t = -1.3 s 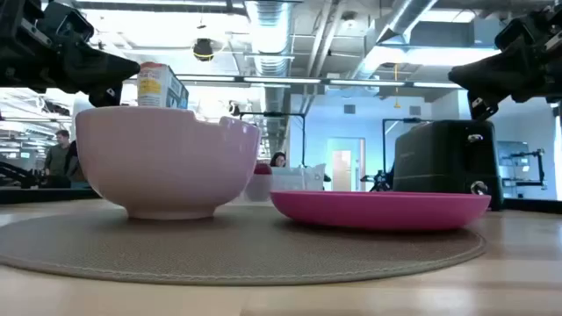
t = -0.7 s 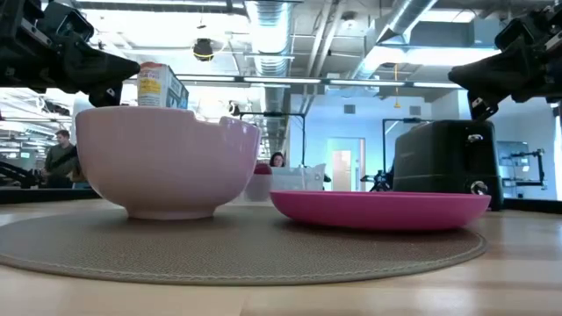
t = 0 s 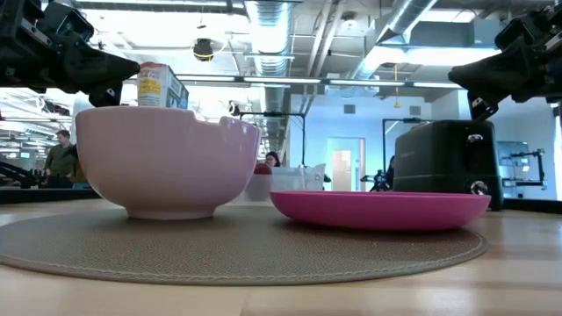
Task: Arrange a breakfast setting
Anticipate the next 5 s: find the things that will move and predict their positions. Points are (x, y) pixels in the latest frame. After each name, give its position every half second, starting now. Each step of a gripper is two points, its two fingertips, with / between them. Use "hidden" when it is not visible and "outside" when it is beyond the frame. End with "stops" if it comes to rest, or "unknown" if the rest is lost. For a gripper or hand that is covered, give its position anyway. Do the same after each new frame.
robot's left gripper: (137, 70)/(137, 70) (137, 68)/(137, 68) (136, 26)/(136, 26) (142, 0)/(142, 0) outside (133, 8)/outside (159, 28)/(179, 14) (163, 24)/(184, 14) (157, 42)/(185, 30) (144, 67)/(175, 61) (142, 71)/(173, 67)
robot's right gripper: (452, 77)/(448, 82) (452, 77)/(448, 82) (452, 77)/(448, 82) (452, 74)/(448, 79) (441, 74)/(439, 79) (438, 74)/(436, 80) (438, 74)/(436, 80) (438, 76)/(436, 81) stops

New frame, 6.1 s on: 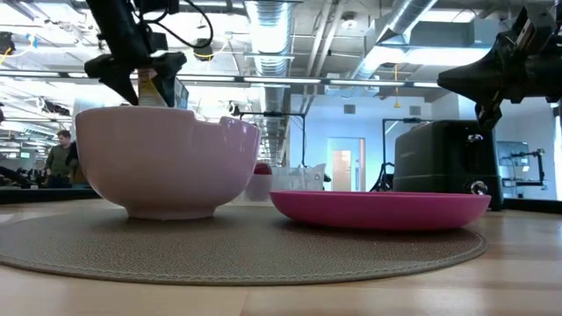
panda cereal box: (162, 138) (163, 138) (164, 139) (167, 139) (171, 140) (180, 140) (190, 141) (198, 118) (215, 45) (249, 0) (264, 0)
robot's left gripper: (140, 104)/(171, 105) (143, 128)/(175, 129) (147, 119)/(177, 119) (146, 136)/(177, 134) (151, 137)/(181, 135) (162, 151)/(187, 150) (172, 151)/(177, 150) (179, 121)/(179, 121) (199, 47)/(199, 47) outside outside
robot's right gripper: (438, 79)/(436, 85) (437, 80)/(436, 85) (437, 80)/(436, 85) (437, 80)/(436, 85) (437, 80)/(436, 85) (437, 80)/(436, 85) (437, 80)/(436, 85) (437, 79)/(436, 85) (439, 39)/(432, 70) outside/(409, 43) outside/(395, 26)

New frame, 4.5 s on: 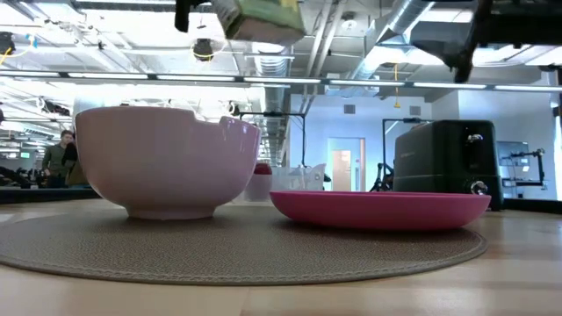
panda cereal box: (249, 0) (264, 0) (277, 0) hidden hidden hidden hidden hidden hidden hidden hidden
robot's right gripper: outside/(409, 43) outside/(395, 26) (363, 8)/(366, 49) outside/(336, 29) outside outside outside outside outside outside outside

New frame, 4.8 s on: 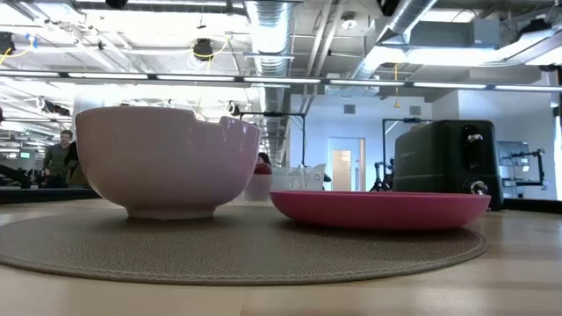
panda cereal box: hidden hidden hidden (306, 15) (299, 26) (296, 31) (292, 27) (287, 32) (285, 29) (286, 28) (299, 30)
robot's right gripper: outside outside outside/(381, 8) outside/(371, 16) outside/(365, 14) outside/(366, 19) outside/(363, 15) outside/(363, 20) outside/(363, 18) outside/(361, 18) outside/(364, 13)

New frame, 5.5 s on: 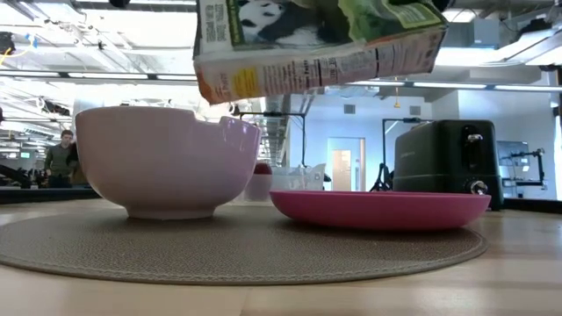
panda cereal box: (318, 21) (323, 12) (323, 0) hidden hidden hidden hidden hidden (163, 7) (153, 50) (138, 102)
robot's left gripper: outside outside outside outside outside outside outside outside outside (143, 31)/(145, 30) (133, 66)/(136, 66)
robot's right gripper: (393, 2)/(384, 23) (404, 9)/(392, 31) outside outside outside outside outside outside outside outside/(320, 18) (330, 6)/(323, 41)

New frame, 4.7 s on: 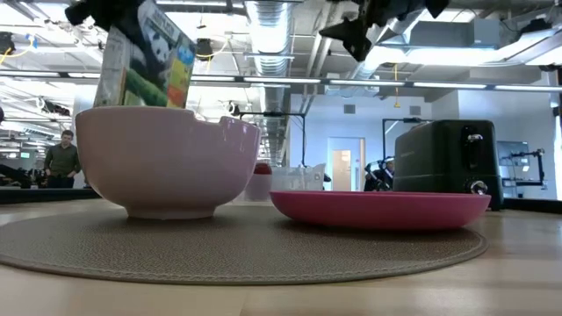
panda cereal box: (146, 79) (133, 117) (126, 137) stops
robot's left gripper: (140, 48)/(142, 48) (127, 82)/(130, 83) (113, 122)/(118, 123) (113, 123)/(121, 125) (103, 121)/(122, 124) (90, 123)/(109, 125) (87, 107)/(106, 106) (95, 93)/(111, 87) (159, 34)/(165, 9) outside (170, 4)/outside
robot's right gripper: outside/(321, 32) (328, 5)/(322, 40) (328, 6)/(322, 41) (326, 8)/(321, 42) (326, 8)/(321, 42) (326, 8)/(321, 42) (326, 8)/(321, 42) (326, 9)/(321, 43) (326, 9)/(321, 42) outside/(301, 27) outside/(294, 10)

